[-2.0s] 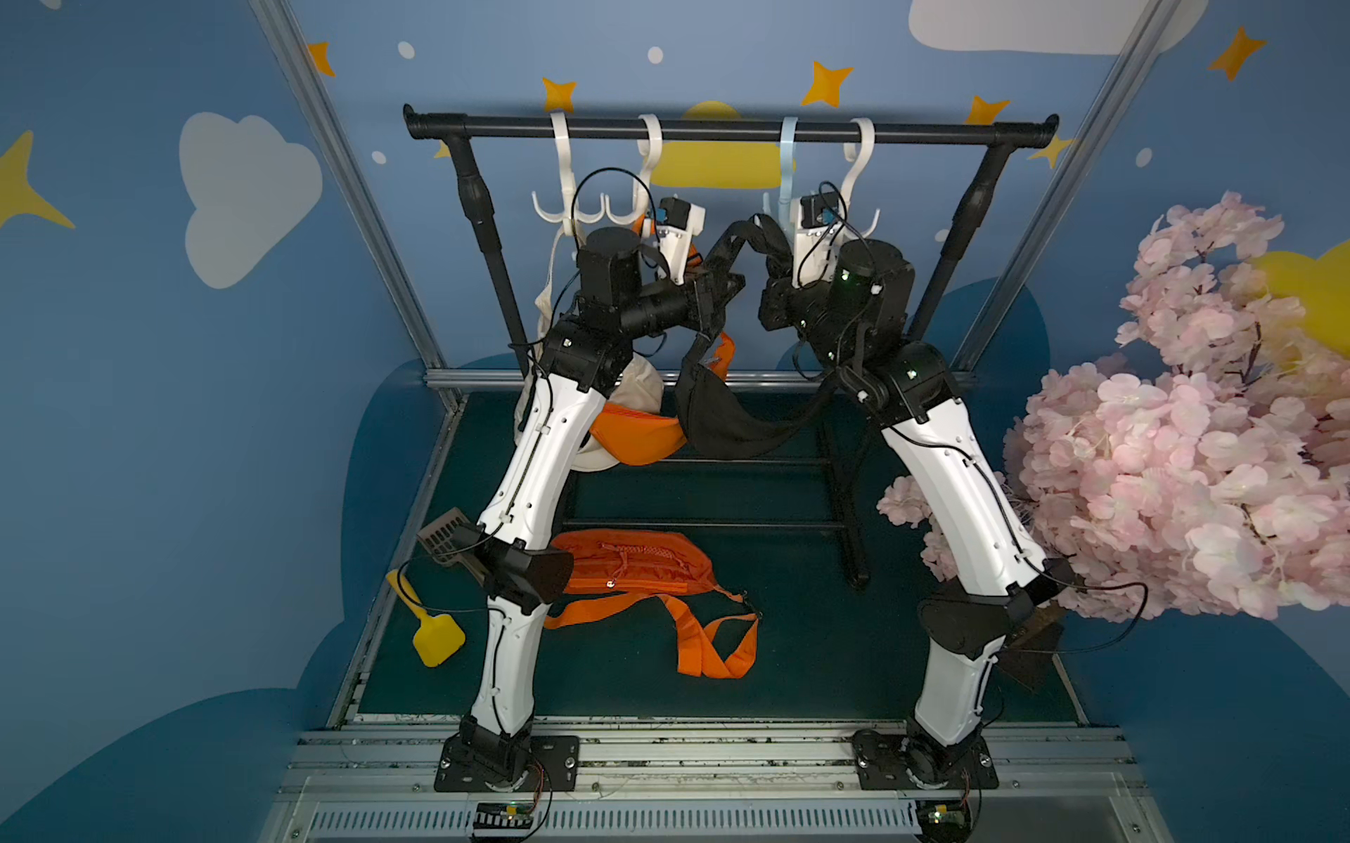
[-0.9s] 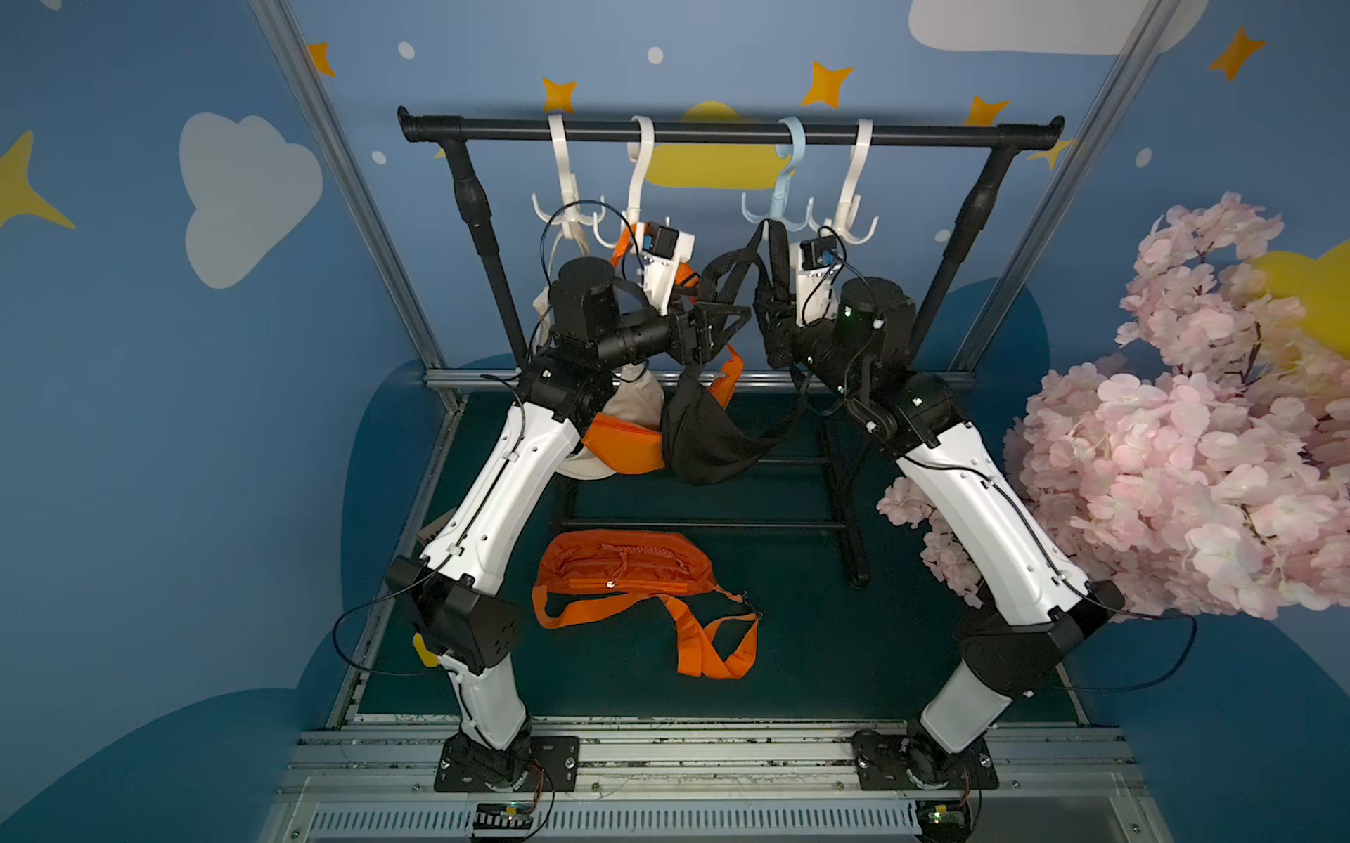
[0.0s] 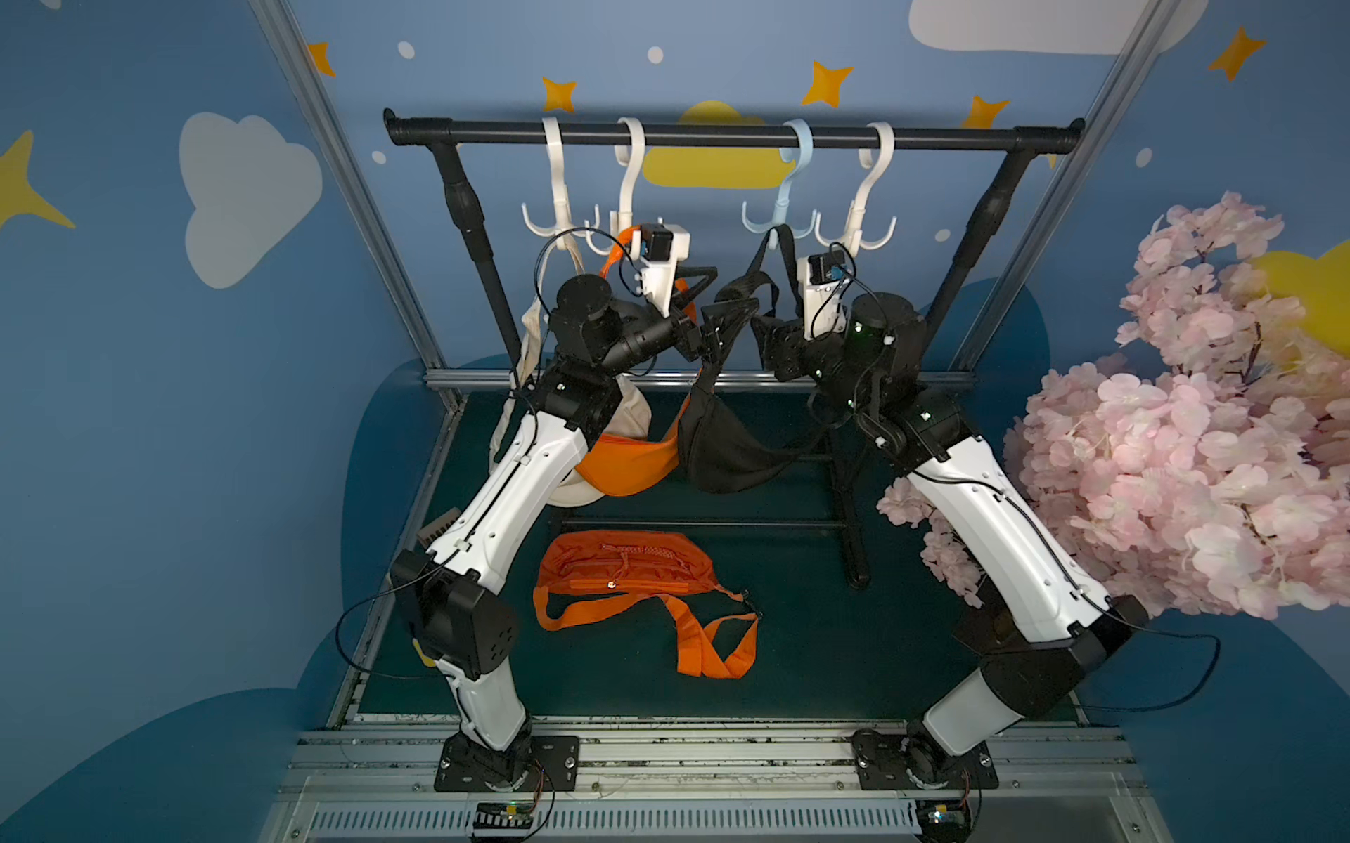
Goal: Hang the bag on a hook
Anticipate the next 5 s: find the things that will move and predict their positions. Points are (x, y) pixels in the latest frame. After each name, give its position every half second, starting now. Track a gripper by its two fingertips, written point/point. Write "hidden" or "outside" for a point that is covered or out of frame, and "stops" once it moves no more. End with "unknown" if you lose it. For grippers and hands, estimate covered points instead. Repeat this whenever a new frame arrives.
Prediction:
black sling bag: (736, 411) (734, 388) (734, 391) (730, 388) (735, 391) (740, 386) (745, 398) (749, 386) (747, 367) (742, 380) (740, 389)
robot's left gripper: (719, 272)/(757, 303) (731, 250)/(768, 278) (724, 250)/(756, 271) (731, 238)/(758, 257) (733, 240)/(756, 250) (742, 248)/(761, 262) (744, 293)/(769, 334) (697, 342)/(732, 397) (629, 380)/(681, 425) (590, 394)/(650, 433) (574, 413)/(634, 444)
robot's right gripper: (754, 319)/(795, 308) (754, 320)/(795, 310) (754, 321)/(798, 311) (751, 331)/(795, 321) (753, 343)/(797, 333) (755, 347)/(799, 337) (765, 366)/(808, 354) (730, 485)/(765, 456) (685, 614)/(705, 596) (680, 617)/(700, 606) (682, 598)/(683, 597)

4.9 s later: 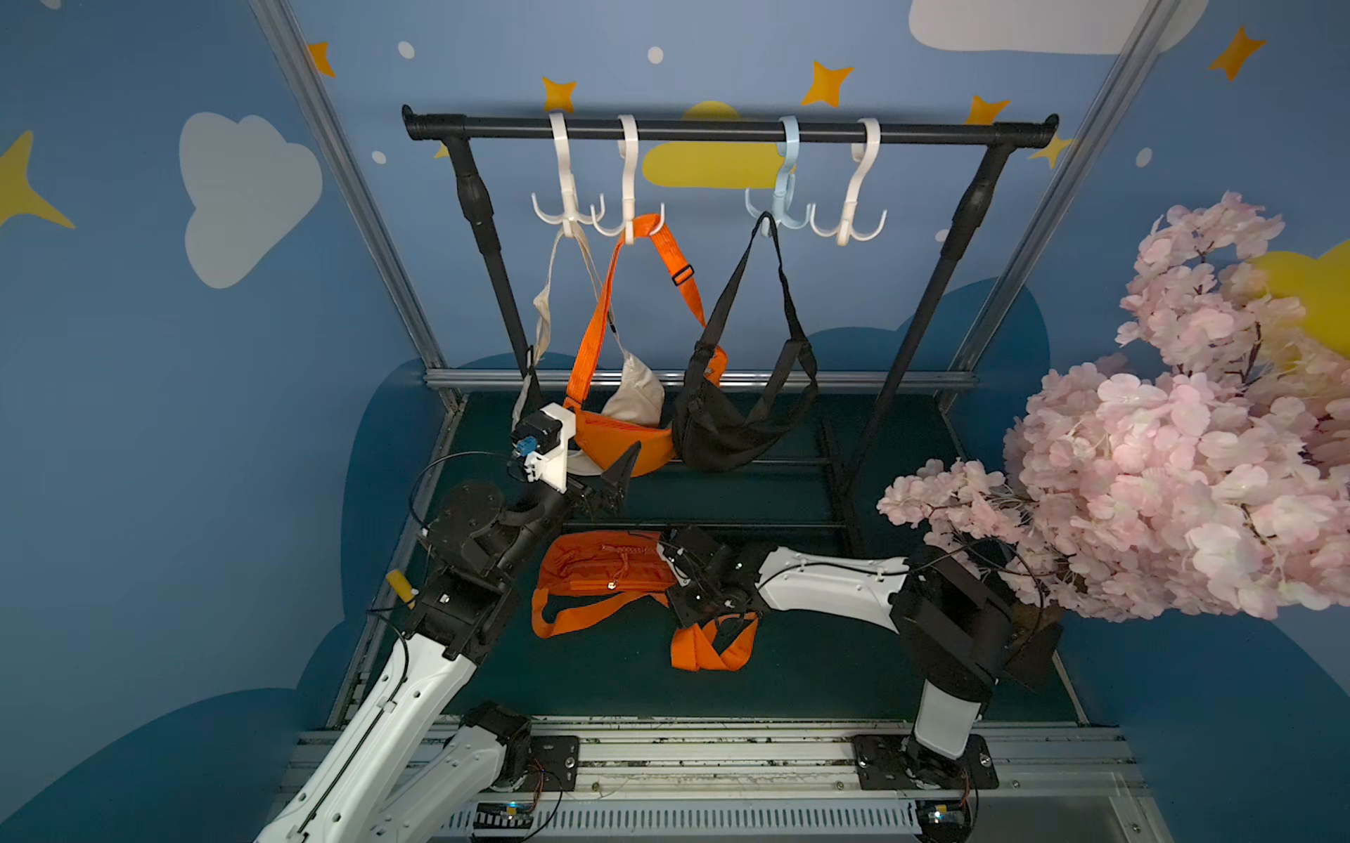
dark orange waist bag: (639, 586) (658, 568) (686, 554) (691, 544) (707, 530) (730, 523) (791, 441) (839, 404) (854, 390) (847, 385) (843, 384)
robot's left gripper: (577, 411)/(637, 443) (582, 433)/(637, 464) (652, 486)/(686, 523) (685, 511)/(701, 529) (692, 481)/(692, 481) (736, 423)/(736, 423) (805, 336)/(806, 336) (840, 303)/(840, 304) (854, 291)/(854, 291) stops
robot's right gripper: (678, 604)/(678, 603) (719, 487)/(719, 487) (725, 457)/(726, 457) (732, 451)/(733, 451) (752, 438)/(753, 438) (784, 418)/(785, 417) (865, 327)/(866, 326) (915, 241)/(916, 241) (936, 201)/(938, 201) (912, 189)/(914, 189) (897, 183)/(899, 182)

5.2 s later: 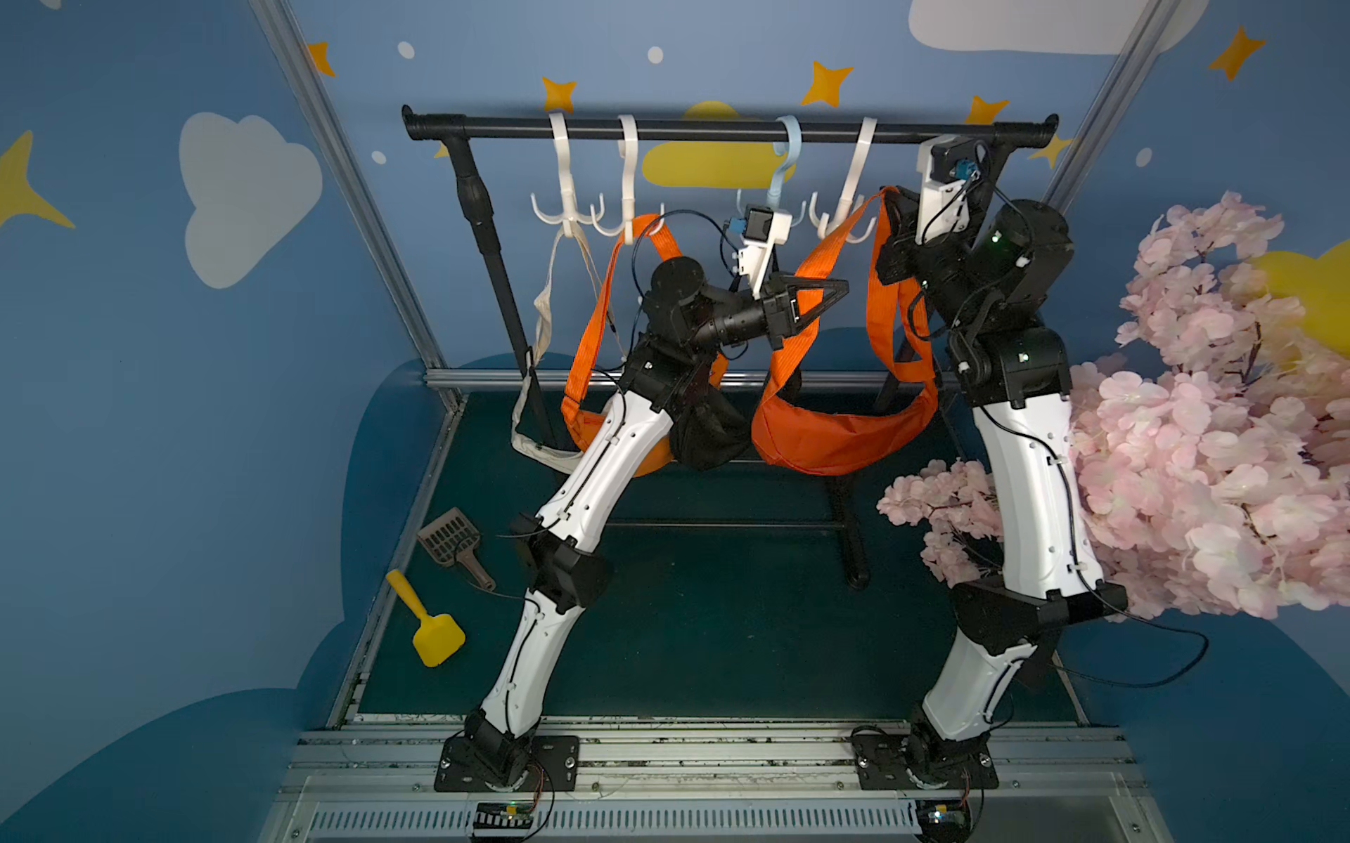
dark orange waist bag: (842, 384) (811, 394) (804, 394) (773, 383) (821, 363) (810, 372) (810, 372) (816, 367) (798, 380) (800, 378) (810, 369)
robot's left gripper: (845, 286)/(845, 286) (840, 292)/(849, 304) (829, 294)/(849, 326) (809, 290)/(839, 328) (799, 295)/(838, 339) (726, 361)/(771, 419) (623, 408)/(684, 455) (533, 496)/(590, 505) (498, 538)/(551, 533) (522, 527)/(569, 527) (519, 510)/(567, 509)
robot's right gripper: (887, 196)/(889, 196) (859, 243)/(860, 242) (844, 274)/(896, 253) (847, 301)/(899, 278) (845, 328)/(895, 306) (801, 421)/(845, 397) (757, 518)/(794, 493) (833, 528)/(879, 523) (866, 525)/(913, 528) (860, 515)/(905, 517) (859, 513)/(904, 515)

